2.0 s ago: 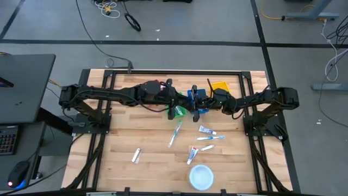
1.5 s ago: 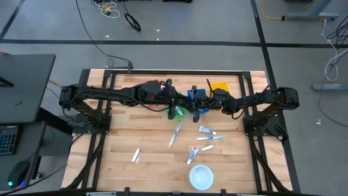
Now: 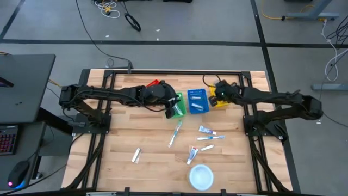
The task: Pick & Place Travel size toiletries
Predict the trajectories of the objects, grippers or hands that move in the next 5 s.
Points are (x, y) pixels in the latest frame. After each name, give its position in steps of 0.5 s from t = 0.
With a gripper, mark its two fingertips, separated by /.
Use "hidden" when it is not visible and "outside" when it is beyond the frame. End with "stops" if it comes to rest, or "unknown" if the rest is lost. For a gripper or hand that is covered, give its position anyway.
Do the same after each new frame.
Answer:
wrapped teal toothbrush: (175, 134) (175, 134) (175, 134) (175, 134) (175, 134) (175, 134) (175, 134) (175, 134) (174, 132) (172, 129) (165, 129)
robot's left gripper: (179, 96)/(180, 100) (179, 96)/(180, 100) (179, 96)/(180, 100) (177, 97)/(178, 101) (170, 104)/(171, 108) (155, 111)/(156, 115) (160, 120)/(162, 123) (173, 131)/(175, 134) (174, 130)/(176, 133) (173, 130)/(173, 130) (163, 126)/(163, 126)
robot's right gripper: (215, 92)/(216, 91) (219, 97)/(220, 96) (221, 100)/(223, 98) (220, 97)/(223, 94) (212, 102)/(214, 99) (203, 121)/(204, 117) (201, 126)/(201, 122) (199, 126)/(200, 122) stops

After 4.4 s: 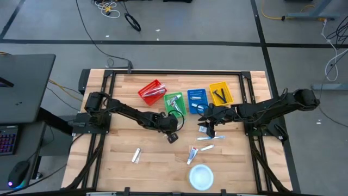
wrapped teal toothbrush: (173, 129) (166, 129) (159, 129) (156, 128) (156, 127) (154, 115) (155, 94) (158, 88) (157, 89) stops
robot's left gripper: (173, 129)/(174, 129) (167, 128)/(167, 128) (153, 112)/(153, 112) (158, 124)/(159, 129) (159, 126)/(159, 130) (155, 118)/(156, 119) (154, 91)/(155, 91) (161, 88)/(161, 89) (157, 88)/(158, 90) (152, 89)/(154, 93) (151, 85)/(154, 89)

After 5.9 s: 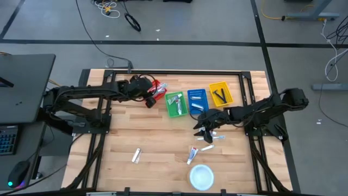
robot's left gripper: (151, 87)/(154, 91) (150, 98)/(153, 102) (149, 119)/(152, 123) (149, 124)/(151, 128) (144, 139)/(146, 142) (138, 150)/(140, 153) (136, 152)/(139, 156) (141, 145)/(143, 147) (148, 137)/(149, 139) (168, 121)/(169, 123) (177, 111)/(178, 113)
robot's right gripper: (194, 135)/(194, 129) (194, 134)/(194, 128) (194, 134)/(194, 127) (194, 133)/(194, 127) (194, 132)/(194, 126) (194, 132)/(194, 126) (193, 132)/(194, 126) (193, 132)/(194, 126) (191, 130)/(191, 124) (185, 122)/(187, 117) (183, 114)/(186, 110)

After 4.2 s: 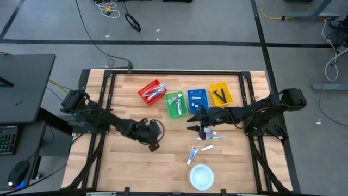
wrapped nail clipper: hidden hidden (182, 111) (182, 110) (183, 109) (183, 109) (188, 103) (196, 99) (195, 100) (195, 102) (195, 103)
robot's left gripper: (157, 134)/(158, 136) (172, 114)/(173, 116) (178, 109)/(179, 111) (180, 109)/(181, 111) (180, 108)/(181, 110) (180, 108)/(181, 110) (179, 103)/(181, 108) (178, 98)/(181, 103) (177, 94)/(180, 98) (175, 91)/(177, 96) (174, 90)/(176, 95)
robot's right gripper: (187, 128)/(187, 121) (184, 119)/(186, 115) (182, 113)/(184, 108) (182, 110)/(184, 106) (183, 108)/(183, 106) (183, 108)/(183, 106) (187, 103)/(188, 101) (198, 98)/(200, 97) (196, 100)/(197, 99) (196, 100)/(200, 97) (207, 115)/(209, 111)

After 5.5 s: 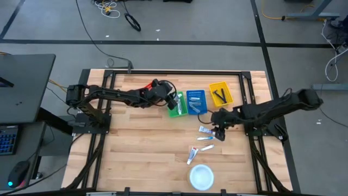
white and blue toothpaste tube: (207, 131) (207, 131) (207, 131) (202, 126) (196, 121) (191, 114) (186, 107) (185, 105) (177, 99) (174, 104) (174, 104)
robot's left gripper: (172, 88)/(175, 91) (172, 88)/(175, 91) (172, 88)/(175, 91) (172, 89)/(175, 93) (169, 96)/(171, 100) (177, 102)/(179, 105) (178, 100)/(179, 104) (179, 102)/(179, 102) (174, 97)/(174, 97) (172, 103)/(173, 103) (170, 104)/(170, 105)
robot's right gripper: (212, 130)/(213, 125) (214, 134)/(215, 129) (214, 134)/(215, 129) (212, 135)/(212, 133) (200, 121)/(201, 119) (192, 113)/(193, 111) (190, 110)/(191, 107) (190, 109)/(191, 106) (194, 111)/(197, 107) (196, 115)/(198, 111) (196, 115)/(198, 111)

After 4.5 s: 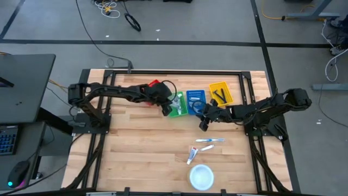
silver nail clipper: (207, 148) (207, 148) (207, 148) (207, 148) (207, 148) (207, 148) (207, 148) (207, 148) (207, 148) (207, 148) (205, 134)
robot's left gripper: (172, 103)/(173, 103) (170, 104)/(170, 105) (172, 99)/(173, 101) (173, 88)/(175, 90) stops
robot's right gripper: (196, 115)/(198, 111) (196, 115)/(198, 111) (196, 115)/(198, 111) (199, 122)/(200, 117) (205, 126)/(206, 121) (207, 136)/(207, 131) (210, 145)/(209, 140) (210, 151)/(209, 145) (210, 150)/(209, 145) (209, 149)/(209, 145) (205, 145)/(204, 142)

